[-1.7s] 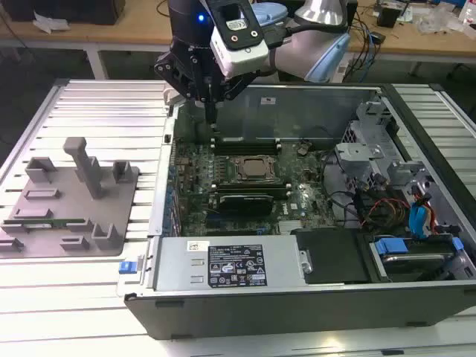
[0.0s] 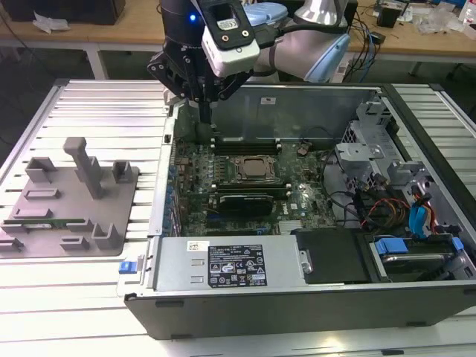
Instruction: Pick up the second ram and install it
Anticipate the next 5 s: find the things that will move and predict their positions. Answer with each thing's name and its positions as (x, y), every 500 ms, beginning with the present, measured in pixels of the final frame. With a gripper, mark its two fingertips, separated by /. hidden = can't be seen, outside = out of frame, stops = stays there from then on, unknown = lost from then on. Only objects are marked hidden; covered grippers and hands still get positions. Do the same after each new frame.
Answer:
gripper: (204, 131)/(204, 131) (199, 131)/(199, 131) (195, 131)/(195, 131) (190, 131)/(190, 131) (185, 132)/(185, 132) (179, 132)/(179, 132) (175, 132)/(175, 132) (171, 132)/(171, 132) (165, 133)/(165, 133) (157, 134)/(157, 134) (152, 134)/(152, 134)

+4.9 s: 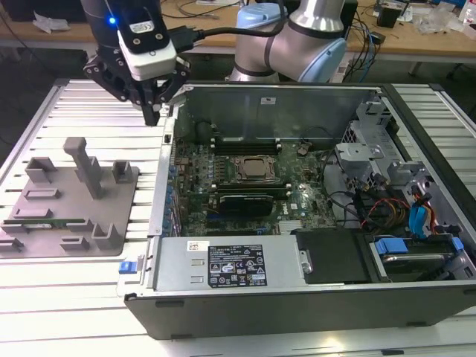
gripper: (153, 134)/(153, 134) (146, 136)/(146, 136) (138, 137)/(138, 137) (134, 138)/(134, 138) (129, 140)/(129, 140) (120, 142)/(120, 142) (113, 143)/(113, 143) (105, 145)/(105, 145) (97, 147)/(97, 147) (87, 151)/(87, 151) (79, 153)/(79, 153)

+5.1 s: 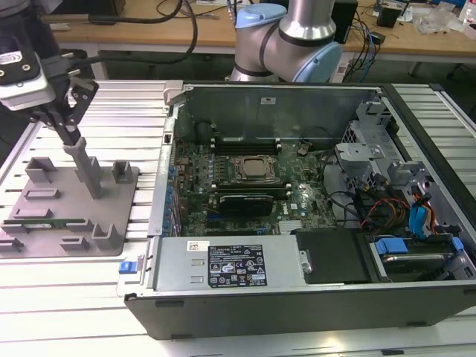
gripper: (77, 153)/(77, 153) (64, 156)/(64, 156) (55, 158)/(55, 158) (38, 165)/(38, 165) (28, 172)/(28, 172) (26, 179)/(26, 179) stops

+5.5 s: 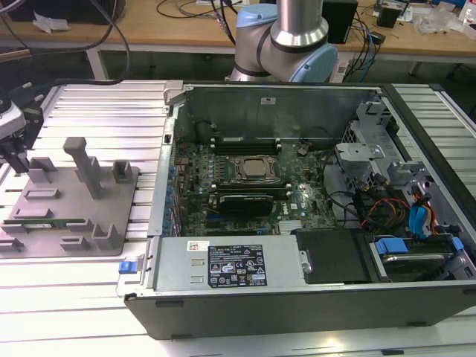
gripper: (25, 182)/(25, 182) (24, 183)/(24, 183) (24, 184)/(24, 184) (23, 184)/(23, 184) (23, 185)/(23, 185) (23, 186)/(23, 186) (23, 187)/(23, 187) (24, 189)/(24, 189) (25, 191)/(25, 191) (25, 193)/(25, 193) (28, 197)/(28, 197)

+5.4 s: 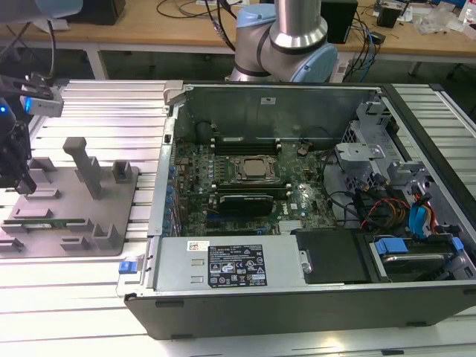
gripper: (30, 203)/(30, 203) (32, 211)/(32, 211) (34, 216)/(34, 216) (35, 221)/(35, 221) (37, 224)/(37, 224) (36, 227)/(36, 227) (35, 228)/(35, 228) (37, 223)/(34, 232) (38, 228)/(35, 237) stops

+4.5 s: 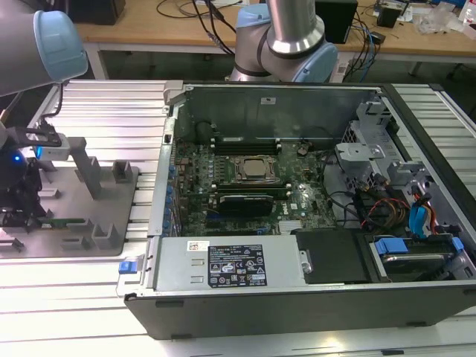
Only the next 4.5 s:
gripper: (39, 229)/(36, 238) (38, 231)/(37, 236) (37, 233)/(37, 233) (38, 233)/(38, 233) (38, 233)/(38, 233) (38, 233)/(38, 233) (38, 233)/(38, 233) (38, 233)/(38, 233) (36, 231)/(36, 231) (30, 224)/(30, 224)

